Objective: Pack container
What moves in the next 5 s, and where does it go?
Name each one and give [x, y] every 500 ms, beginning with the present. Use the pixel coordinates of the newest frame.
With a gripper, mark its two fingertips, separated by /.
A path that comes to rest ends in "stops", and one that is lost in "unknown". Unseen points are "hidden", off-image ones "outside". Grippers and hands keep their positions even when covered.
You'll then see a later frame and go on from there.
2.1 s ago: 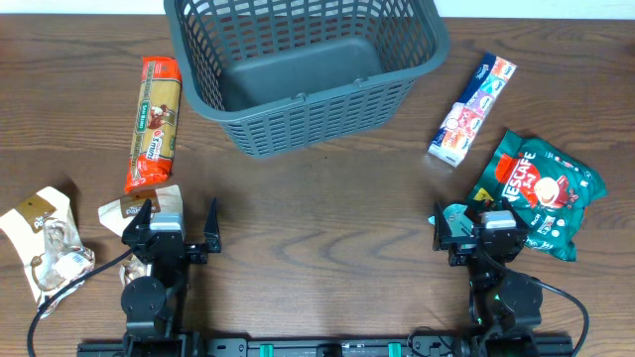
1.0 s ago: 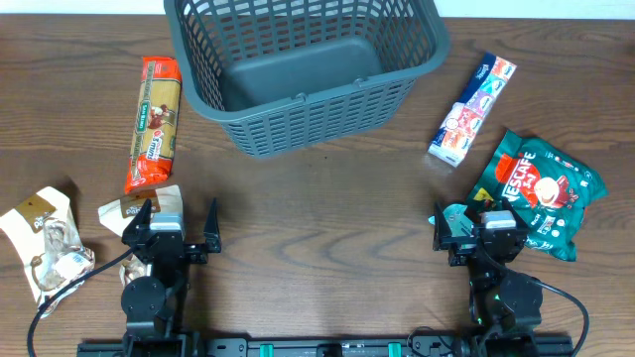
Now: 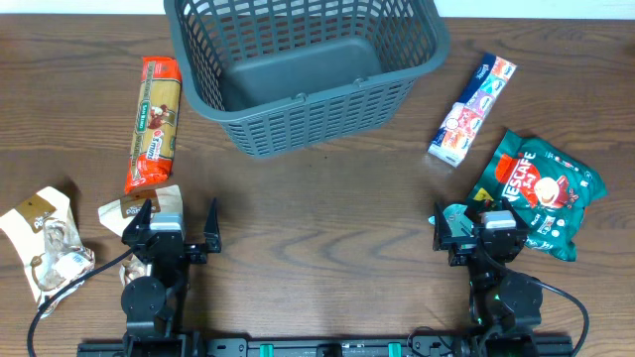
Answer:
grey plastic basket: [307, 71] [307, 71] [307, 71] [307, 71] [307, 71] [307, 71] [307, 71] [307, 71] [311, 72] [317, 73] [320, 74]
left gripper: [148, 200]/[214, 198] [148, 200]/[214, 198] [156, 192]/[208, 187] [169, 180]/[200, 171] [171, 149]/[200, 143] [183, 151]/[209, 148] [199, 157]/[221, 157] [218, 143]/[240, 143] [222, 137]/[244, 138] [222, 133]/[244, 134] [222, 131]/[244, 132]
right gripper: [438, 203]/[505, 199] [438, 203]/[505, 199] [444, 175]/[489, 188] [454, 133]/[466, 171] [461, 31]/[480, 84] [425, 20]/[448, 66] [385, 24]/[410, 60] [390, 45]/[409, 74] [395, 61]/[409, 87] [397, 73]/[410, 98] [396, 82]/[409, 106]

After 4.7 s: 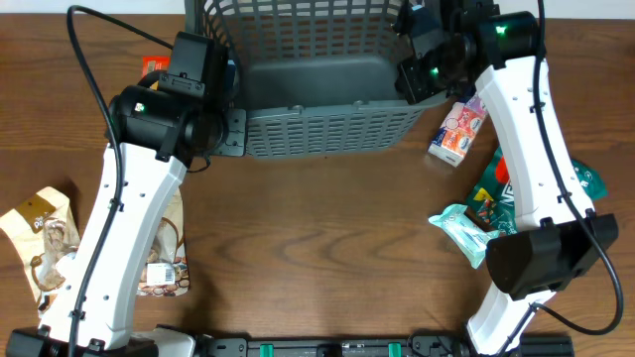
multicolour Kleenex tissue pack: [472, 109] [472, 109] [472, 109] [472, 109] [472, 109] [472, 109] [472, 109] [472, 109] [471, 109] [485, 87] [484, 48]
left gripper: [222, 132]/[244, 133] [222, 130]/[244, 131] [222, 130]/[244, 131] [221, 134]/[244, 136] [208, 151]/[233, 151] [200, 160]/[226, 159] stops
right gripper: [398, 77]/[411, 102] [394, 84]/[409, 108] [388, 84]/[404, 104] [380, 66]/[400, 87] [451, 35]/[469, 60] [570, 30]/[589, 52] [480, 42]/[510, 67] [470, 66]/[501, 91] [463, 86]/[493, 108] [481, 62]/[508, 80] [466, 19]/[497, 44]

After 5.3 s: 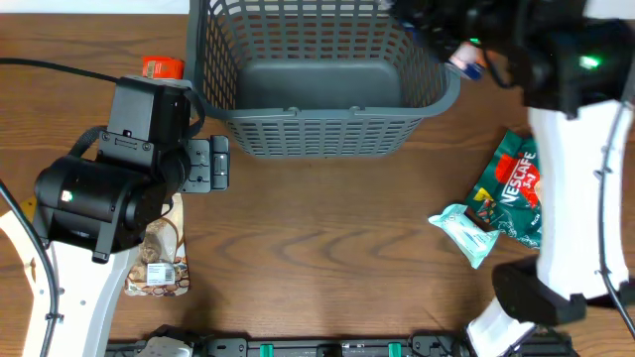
multicolour Kleenex tissue pack: [443, 38] [376, 52] [340, 71] [325, 92] stops
green Nescafe bag: [537, 195] [537, 195] [537, 195] [537, 195] [537, 195] [537, 195] [537, 195] [537, 195] [536, 189] [532, 180] [527, 134]
right gripper: [405, 16]/[437, 48] [361, 58]/[386, 75] [355, 52]/[377, 67] [374, 13]/[396, 36] [508, 58]/[537, 72] [556, 144]/[584, 155] [542, 189]/[563, 204] [548, 189]/[564, 205] [547, 185]/[559, 201] [543, 181]/[553, 195] [542, 131]/[549, 150]

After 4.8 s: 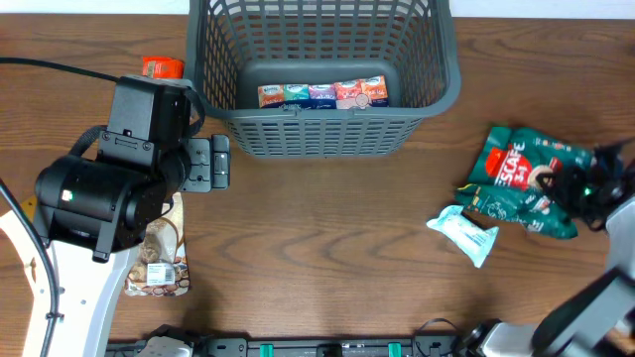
green Nescafe bag: [528, 181] [526, 62] [410, 45] [336, 65] [342, 68] [348, 70] stops
small light teal packet: [462, 235] [462, 235] [462, 235] [462, 235] [462, 235] [462, 235] [462, 235] [463, 235] [465, 235] [466, 235] [465, 204]
right gripper: [540, 178]/[550, 192] [545, 60]/[548, 87] [429, 37]/[441, 60] [361, 66]/[380, 82] [440, 60]/[463, 73] [518, 54]/[546, 65] [520, 88]/[547, 96] [486, 136]/[514, 143] [463, 175]/[494, 184] [440, 214]/[474, 224] [452, 188]/[481, 199]

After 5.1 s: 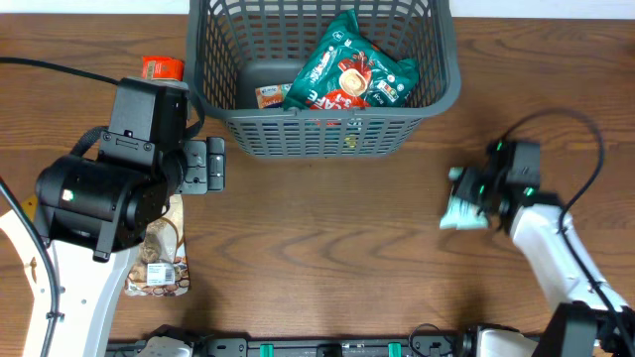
small light teal packet: [465, 198] [501, 60] [423, 12] hidden hidden hidden hidden hidden hidden hidden hidden
orange spaghetti pack: [155, 123] [155, 123] [155, 123] [155, 123] [155, 123] [155, 123] [155, 123] [155, 123] [157, 123] [158, 123] [128, 79]
left gripper: [196, 166]/[221, 165] [196, 165]/[221, 163] [193, 162]/[219, 158] [193, 161]/[219, 157] [181, 159]/[208, 154] [140, 127]/[168, 122] [133, 109]/[168, 106] [135, 116]/[180, 117] [139, 123]/[180, 125] [145, 121]/[172, 122] [117, 99]/[145, 97]
right gripper: [454, 182]/[482, 194] [490, 55]/[508, 79] [403, 24]/[430, 49] [340, 76]/[364, 89] [384, 18]/[408, 33] [496, 31]/[523, 36] [500, 79]/[527, 81] [486, 101]/[513, 101] [480, 109]/[506, 109] stops

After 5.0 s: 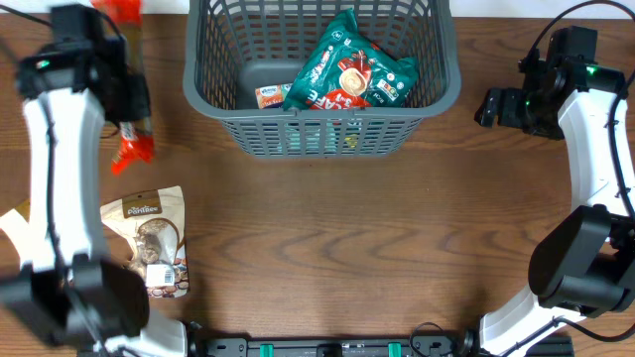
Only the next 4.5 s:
orange spaghetti pack: [128, 79] [186, 73] [244, 67] [303, 61] [295, 64] stops
left gripper: [117, 99]/[145, 97] [173, 92]/[196, 79] [230, 85]/[248, 61] [286, 77]/[300, 44] [220, 118]/[243, 90] [136, 228]/[164, 215] [133, 243]/[164, 232] [150, 234]/[183, 222] [157, 230]/[191, 218] [148, 236]/[181, 222]

